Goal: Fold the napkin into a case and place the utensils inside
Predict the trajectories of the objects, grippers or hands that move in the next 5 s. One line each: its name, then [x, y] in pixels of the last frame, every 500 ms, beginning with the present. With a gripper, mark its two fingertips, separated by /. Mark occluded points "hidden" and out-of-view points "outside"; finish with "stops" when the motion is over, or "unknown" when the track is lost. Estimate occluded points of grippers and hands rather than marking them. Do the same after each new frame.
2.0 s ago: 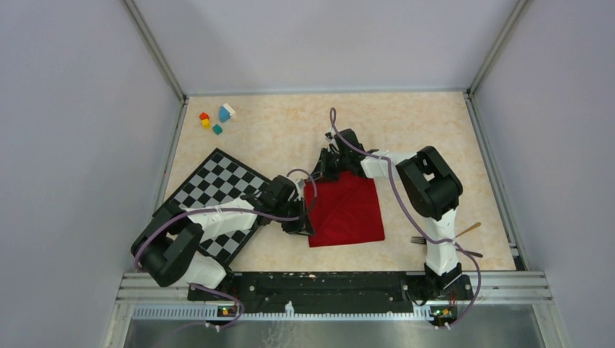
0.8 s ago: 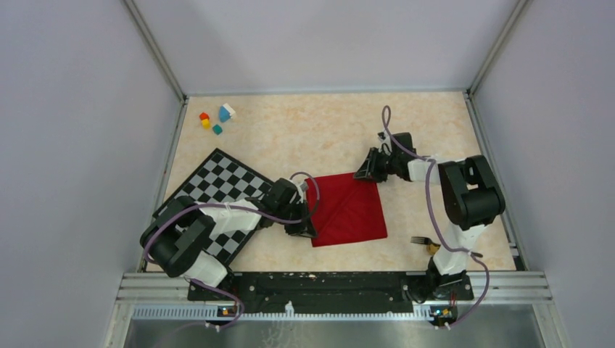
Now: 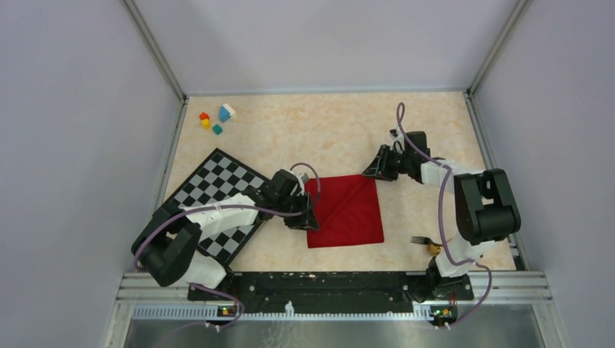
red napkin: [344, 211] [349, 209] [358, 205] [359, 204] [359, 204] [359, 204] [359, 204] [358, 203] [358, 203] [356, 204] [311, 217]
robot's left gripper: [313, 228]/[319, 228] [293, 199]/[309, 194] [289, 202]/[306, 197] [276, 204]/[293, 197] [273, 211]/[290, 204] [273, 212]/[290, 204] [278, 214]/[294, 206] [307, 217]/[319, 202] [314, 200]/[319, 189] [317, 190]/[318, 190] [286, 186]/[286, 186]
robot's right gripper: [363, 174]/[367, 176] [356, 199]/[362, 200] [376, 189]/[383, 190] [332, 222]/[343, 213] [331, 236]/[338, 231] [333, 241]/[342, 234] [340, 234]/[340, 233] [340, 233]/[340, 233] [340, 232]/[340, 231] [340, 232]/[340, 231] [296, 251]/[296, 251]

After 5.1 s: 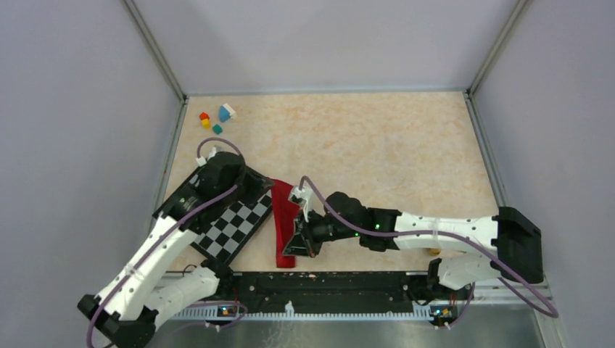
red napkin: [287, 223] [309, 218] [328, 213] [329, 212] [331, 212] [334, 213] [336, 214] stops
robot's left gripper: [272, 182]/[272, 182] [325, 186]/[325, 186] [343, 178]/[359, 173] [326, 176]/[347, 176] [309, 187]/[327, 183] [313, 190]/[327, 185] [309, 191]/[323, 187] [307, 189]/[321, 186] [303, 194]/[317, 191] [294, 197]/[309, 195] [297, 197]/[314, 194]
robot's right gripper: [283, 252]/[283, 252] [344, 234]/[344, 234] [366, 226]/[373, 227] [359, 211]/[367, 212] [372, 217]/[374, 217] [370, 211]/[375, 212] [377, 229]/[377, 229] [381, 227]/[383, 227] [347, 179]/[348, 179] [350, 178]/[350, 178] [357, 198]/[359, 198]

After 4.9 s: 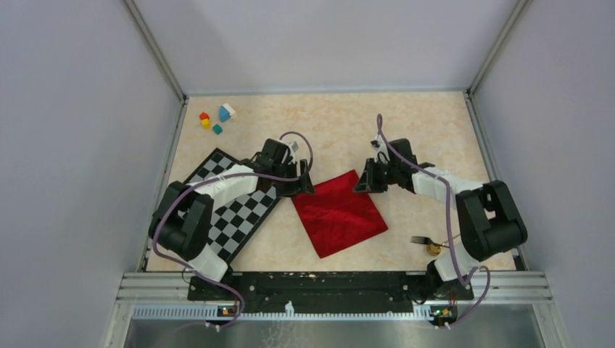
red napkin: [339, 214] [348, 212] [348, 212] [347, 212] [347, 211] [347, 211] [346, 211] [346, 212] [346, 213] [347, 214] [356, 216]
robot's left gripper: [297, 196]/[314, 193] [303, 198]/[321, 196] [249, 164]/[271, 157] [216, 183]/[238, 173] [216, 185]/[239, 174] [222, 185]/[245, 176] [279, 224]/[295, 207] [298, 221]/[307, 200] [301, 208]/[306, 196] [300, 201]/[300, 201] [310, 194]/[310, 194]
robot's right gripper: [354, 190]/[355, 190] [374, 211]/[377, 212] [324, 232]/[344, 223] [322, 251]/[334, 243] [327, 254]/[335, 248] [333, 249]/[333, 249] [334, 248]/[334, 247] [334, 243]/[335, 243] [333, 242]/[333, 242] [335, 246]/[336, 245] [341, 250]/[341, 250]

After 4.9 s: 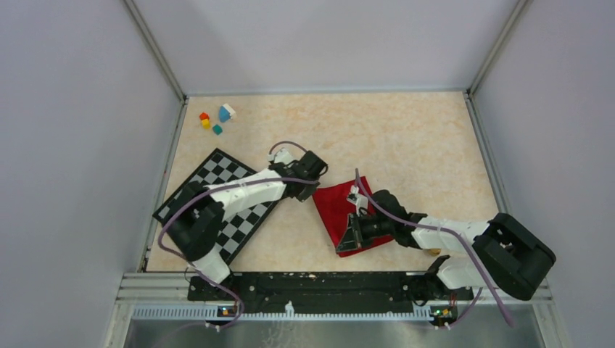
red napkin: [353, 215] [345, 216] [328, 215] [326, 216] [327, 215] [328, 211] [328, 211] [328, 211] [332, 211] stops
robot's left gripper: [309, 190]/[309, 190] [305, 198]/[305, 198] [283, 200]/[283, 200] [293, 197]/[293, 197] [296, 199]/[296, 199] [297, 196]/[297, 196] [296, 195]/[296, 195] [298, 195]/[298, 195] [300, 190]/[324, 182] [294, 196]/[305, 190] [308, 199]/[308, 199]
robot's right gripper: [337, 249]/[337, 249] [346, 249]/[346, 249] [329, 251]/[329, 251] [334, 248]/[334, 248] [338, 247]/[338, 247] [337, 238]/[347, 234] [338, 229]/[352, 222] [343, 229]/[344, 229] [346, 229]/[346, 229] stops

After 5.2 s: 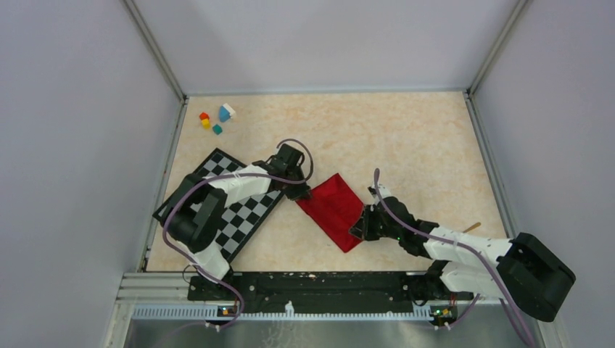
red napkin: [336, 211] [342, 214] [345, 215] stops
robot's left gripper: [311, 197]/[311, 196] [317, 197]/[317, 197] [321, 198]/[321, 198] [310, 190]/[327, 187] [310, 192]/[320, 192] [316, 192]/[316, 192] [325, 185]/[325, 185] [324, 191]/[324, 191] [313, 185]/[331, 186] [318, 194]/[318, 194] [315, 196]/[315, 196]
robot's right gripper: [350, 230]/[351, 230] [353, 235]/[353, 235] [357, 237]/[357, 237] [357, 237]/[358, 237] [357, 236]/[357, 236] [356, 238]/[357, 238] [358, 240]/[358, 240] stops

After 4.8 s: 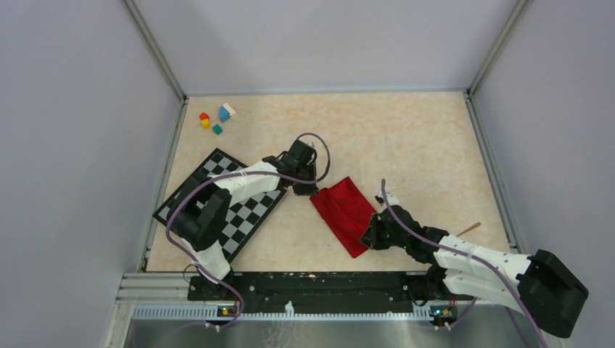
red napkin: [349, 217] [350, 216] [350, 216] [350, 216] [350, 216] [350, 215] [347, 207] [343, 198] [342, 200] stops
robot's left gripper: [318, 194]/[318, 194] [314, 198]/[314, 198] [315, 198]/[315, 198] [315, 198]/[315, 198] [315, 197]/[315, 197] [317, 196]/[317, 196] [327, 180]/[327, 180] [315, 169]/[335, 170] [317, 205]/[338, 210] [353, 222]/[373, 231] [355, 225]/[369, 232]
robot's right gripper: [361, 239]/[362, 239] [348, 222]/[360, 220] [317, 216]/[319, 216] [326, 231]/[327, 231] [340, 248]/[341, 249] [346, 247]/[348, 248] [337, 235]/[339, 236] [355, 195]/[364, 198] [370, 214]/[374, 216] [387, 203]/[403, 215] [397, 205]/[413, 218]

